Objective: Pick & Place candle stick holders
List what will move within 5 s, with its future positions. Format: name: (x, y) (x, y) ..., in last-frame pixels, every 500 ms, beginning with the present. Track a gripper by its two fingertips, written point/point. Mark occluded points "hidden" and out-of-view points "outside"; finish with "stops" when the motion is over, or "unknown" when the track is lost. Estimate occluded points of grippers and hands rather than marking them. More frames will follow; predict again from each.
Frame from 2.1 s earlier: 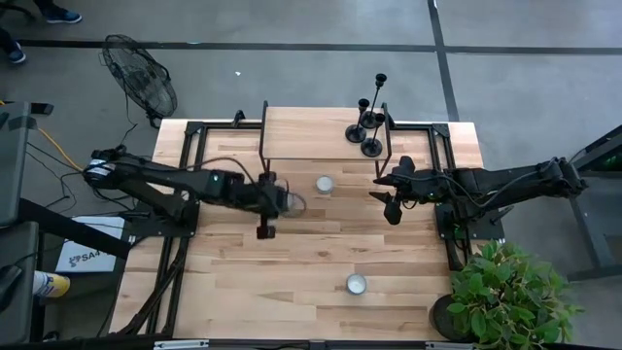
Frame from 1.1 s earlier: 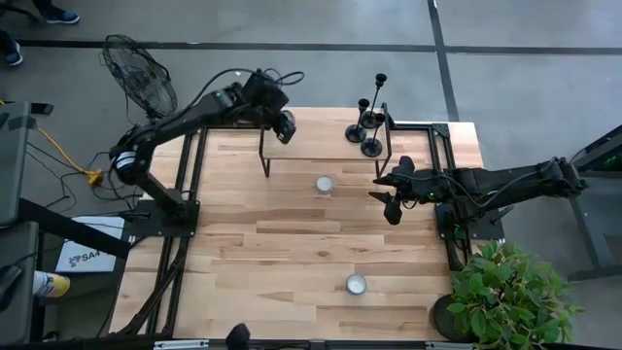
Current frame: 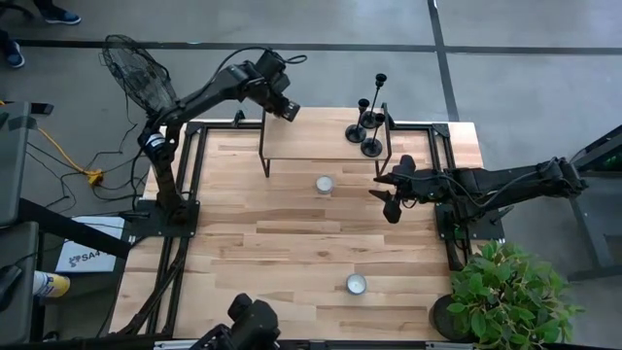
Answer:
robot's left gripper: (288, 111)/(288, 111) (291, 116)/(291, 116) (291, 120)/(291, 120) (292, 123)/(292, 123) (291, 121)/(293, 125) (287, 113)/(291, 119) (284, 115)/(288, 121) (294, 142)/(296, 150) (316, 187)/(316, 196) (323, 192)/(322, 201) (324, 188)/(323, 196)
robot's right gripper: (369, 191)/(373, 180) (369, 191)/(373, 180) (369, 191)/(373, 181) (369, 192)/(373, 181) (369, 192)/(373, 181) (369, 193)/(372, 182) (369, 194)/(373, 183) (371, 195)/(375, 185) (376, 200)/(379, 189) (375, 201)/(379, 191) (370, 204)/(374, 194)

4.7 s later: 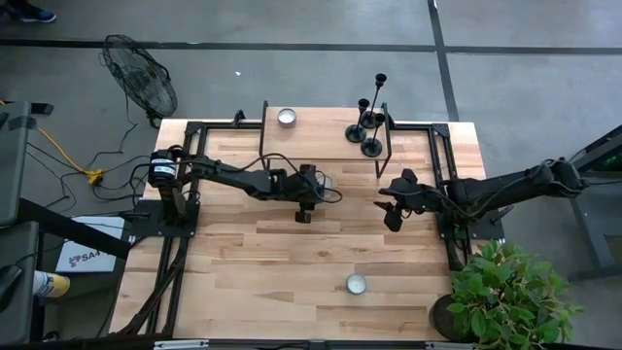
white candle in glass holder: (325, 185) (325, 185) (321, 184) (318, 184) (318, 184) (318, 184) hidden hidden hidden hidden (311, 123)
robot's left gripper: (323, 190)/(322, 198) (326, 187)/(326, 196) (324, 183)/(324, 191) (322, 184)/(322, 192) (322, 184)/(321, 192) (321, 188)/(321, 190) (322, 196)/(322, 197) (316, 212)/(316, 212) (319, 204)/(319, 204) (313, 183)/(313, 183) (311, 141)/(311, 141)

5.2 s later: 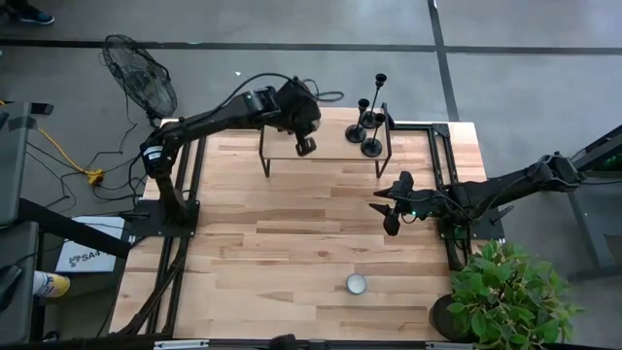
robot's left gripper: (315, 128)/(315, 128) (311, 124)/(311, 124) (311, 133)/(311, 133) (311, 134)/(311, 134) (312, 133)/(312, 134) (309, 129)/(312, 133) (305, 119)/(308, 123) (286, 127)/(289, 132) (269, 155)/(272, 160) (260, 177)/(263, 181) (260, 181)/(263, 186)
robot's right gripper: (369, 204)/(373, 194) (368, 204)/(372, 194) (369, 204)/(372, 194) (369, 204)/(372, 194) (369, 204)/(372, 194) (368, 204)/(372, 195) (369, 206)/(373, 196) (370, 206)/(374, 197) (370, 211)/(373, 201) (373, 231)/(374, 220) (373, 257)/(373, 246)

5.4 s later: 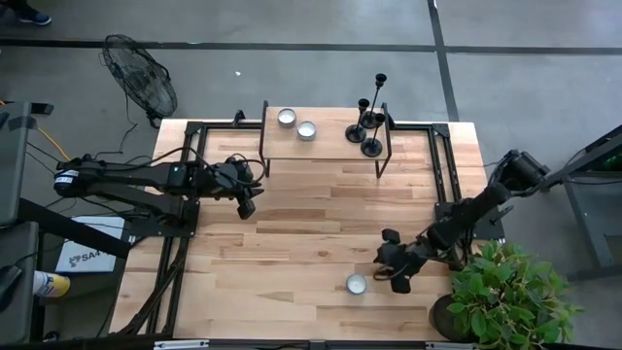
white candle in bluish glass holder: (356, 284) (356, 284) (356, 284) (355, 285) (352, 282) (349, 280) (344, 281) (339, 283) (337, 282) (335, 279) (334, 276)
robot's right gripper: (374, 275)/(373, 264) (370, 289)/(367, 275) (369, 296)/(363, 281) (365, 291)/(360, 275) (359, 288)/(355, 272) (358, 287)/(355, 269) (351, 291)/(346, 272) (342, 295)/(337, 276) (338, 290)/(334, 270) (336, 291)/(331, 269) (333, 290)/(328, 267)

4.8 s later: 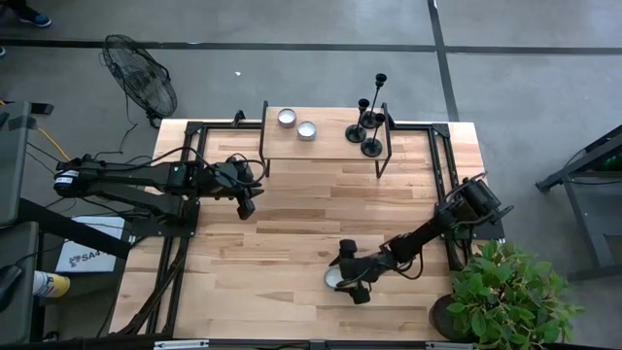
white candle in bluish glass holder: (334, 277) (333, 275) (328, 271) (321, 266) (314, 256) (306, 247) (304, 241) stops
robot's left gripper: (262, 185)/(264, 190) (262, 185)/(264, 190) (263, 186)/(264, 191) (281, 197)/(280, 203) (284, 225)/(281, 231) (288, 237)/(285, 242) (292, 240)/(288, 245) (294, 237)/(290, 242) (295, 238)/(292, 243) stops
robot's right gripper: (334, 291)/(328, 268) (332, 289)/(328, 269) (329, 283)/(327, 263) (320, 277)/(317, 258) (314, 268)/(309, 248) (304, 257)/(299, 238) (301, 250)/(297, 231) stops

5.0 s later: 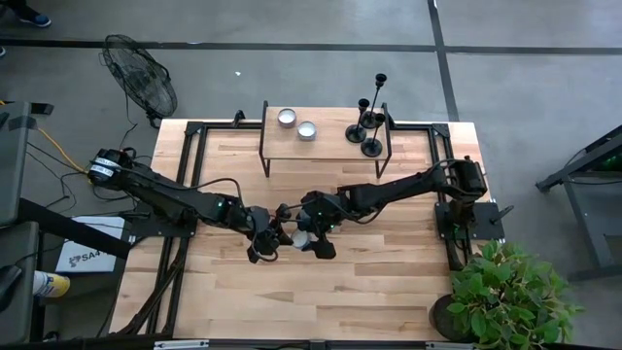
white candle in bluish glass holder: (302, 239) (310, 238) (313, 236) (310, 235) (308, 235) (307, 236) (307, 237) (307, 237) (302, 220) (297, 202) (293, 188)
robot's left gripper: (293, 243)/(293, 243) (295, 241)/(295, 241) (295, 240)/(295, 240) (297, 238)/(296, 239) (300, 232)/(295, 241) (299, 238)/(298, 239) (298, 243)/(298, 243) (298, 243)/(298, 243) (298, 242)/(298, 242) (295, 220)/(295, 220) (289, 191)/(289, 191)
robot's right gripper: (302, 250)/(297, 231) (308, 246)/(304, 226) (316, 246)/(312, 227) (309, 246)/(305, 227) (307, 247)/(302, 227) (307, 247)/(302, 227) (307, 248)/(302, 228) (308, 249)/(302, 230) (312, 251)/(306, 227) (327, 241)/(326, 217) (325, 231)/(328, 206)

